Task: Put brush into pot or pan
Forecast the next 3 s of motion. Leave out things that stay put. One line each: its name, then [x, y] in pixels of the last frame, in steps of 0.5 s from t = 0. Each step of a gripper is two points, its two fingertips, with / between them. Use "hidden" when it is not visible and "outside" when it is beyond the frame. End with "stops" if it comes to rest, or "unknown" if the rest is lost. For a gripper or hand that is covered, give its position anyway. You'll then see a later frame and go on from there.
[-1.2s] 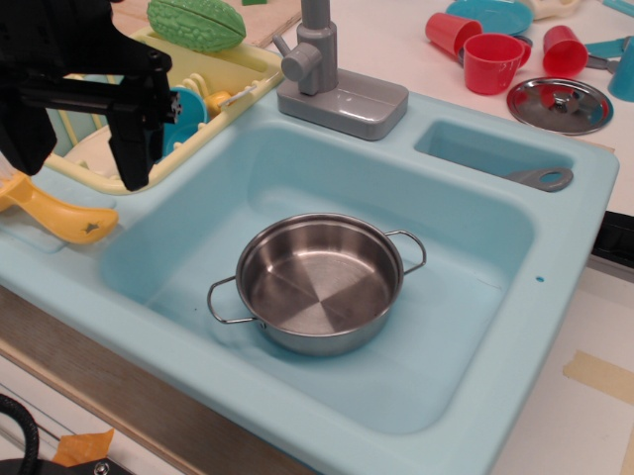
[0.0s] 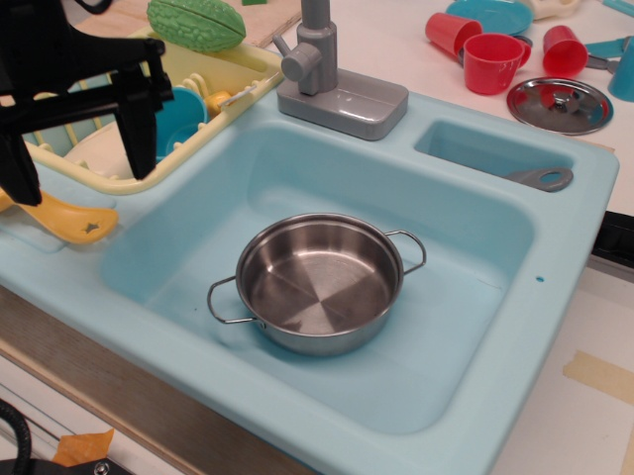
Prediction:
yellow dish brush: [50, 209] [48, 205] [47, 202] [40, 200] [45, 207] [96, 205] [127, 191]
black robot gripper: [32, 205]/[142, 178] [22, 223]/[119, 189] [12, 240]/[96, 201] [5, 249]/[71, 210] [36, 237]/[71, 215] [104, 237]/[127, 221] [133, 222]/[157, 206]

